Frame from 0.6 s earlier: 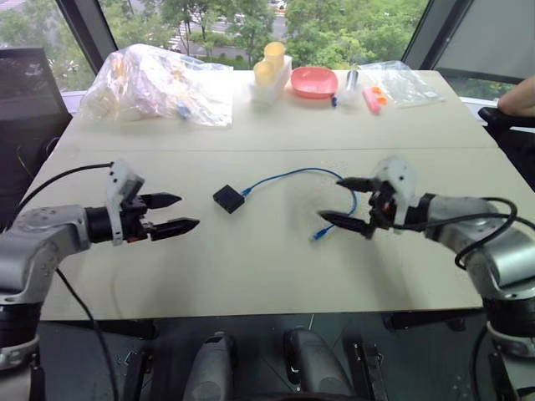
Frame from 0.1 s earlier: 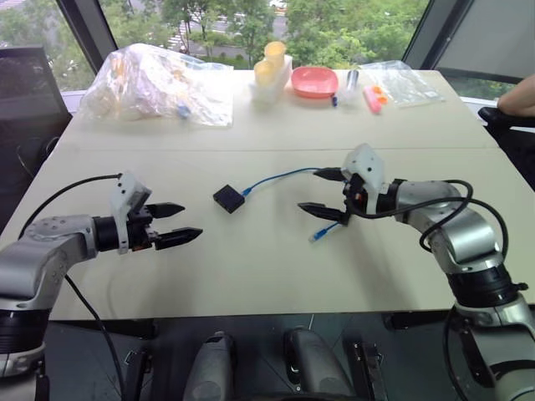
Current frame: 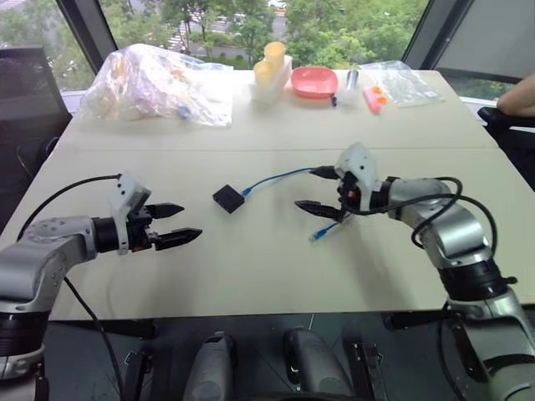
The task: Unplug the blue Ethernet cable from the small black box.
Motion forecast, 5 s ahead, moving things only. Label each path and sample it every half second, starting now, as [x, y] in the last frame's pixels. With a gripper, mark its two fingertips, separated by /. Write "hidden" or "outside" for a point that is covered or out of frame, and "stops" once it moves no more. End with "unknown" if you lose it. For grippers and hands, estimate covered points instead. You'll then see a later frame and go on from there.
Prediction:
small black box: [228, 199] [224, 200] [219, 200] [221, 182] [225, 148] [228, 117] [232, 118] [233, 122] [230, 124] [232, 120] [233, 120]
blue Ethernet cable: [309, 195] [305, 195] [301, 195] [304, 191] [309, 183] [311, 174] [312, 175] [313, 178] [312, 181] [313, 186] [313, 186]
left gripper: [185, 208]/[202, 231] [181, 211]/[202, 232] [176, 214]/[202, 233] [182, 192]/[204, 207] [195, 149]/[209, 158] [215, 125]/[223, 130] [230, 119]/[237, 123] [231, 123]/[235, 125] stops
right gripper: [308, 171]/[294, 203] [278, 178]/[266, 205] [248, 185]/[238, 208] [243, 180]/[241, 182] [251, 150]/[250, 148] [256, 124]/[257, 118] [259, 126]/[260, 121] [269, 121]/[264, 125] [284, 104]/[269, 126] [264, 128]/[256, 145] [258, 126]/[251, 142]

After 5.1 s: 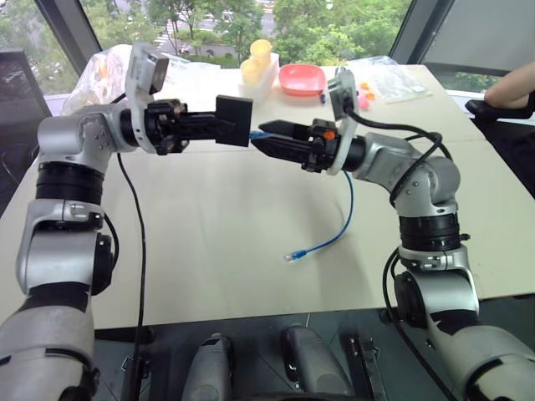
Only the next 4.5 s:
small black box: [234, 121] [236, 121] [231, 120] [221, 120] [222, 123] [226, 125] [229, 126] [229, 126] [227, 125] [225, 124]
blue Ethernet cable: [313, 186] [314, 186] [317, 191] [309, 202] [294, 209] [295, 209] [292, 209] [293, 211] [304, 220] [315, 228]
left gripper: [233, 124]/[237, 127] [235, 124]/[239, 126] [230, 123]/[234, 125] [220, 123]/[224, 125] [222, 126]/[225, 127] [226, 127]/[229, 129] [229, 129]/[232, 130] [229, 128]/[232, 130] [226, 127]/[230, 129] [224, 126]/[227, 129]
right gripper: [258, 126]/[250, 141] [256, 129]/[251, 140] [263, 137]/[261, 144] [276, 144]/[273, 150] [270, 136]/[265, 145] [261, 131]/[254, 143] [251, 134]/[245, 142] [252, 138]/[250, 142] [278, 148]/[275, 151] [303, 157]/[301, 160]

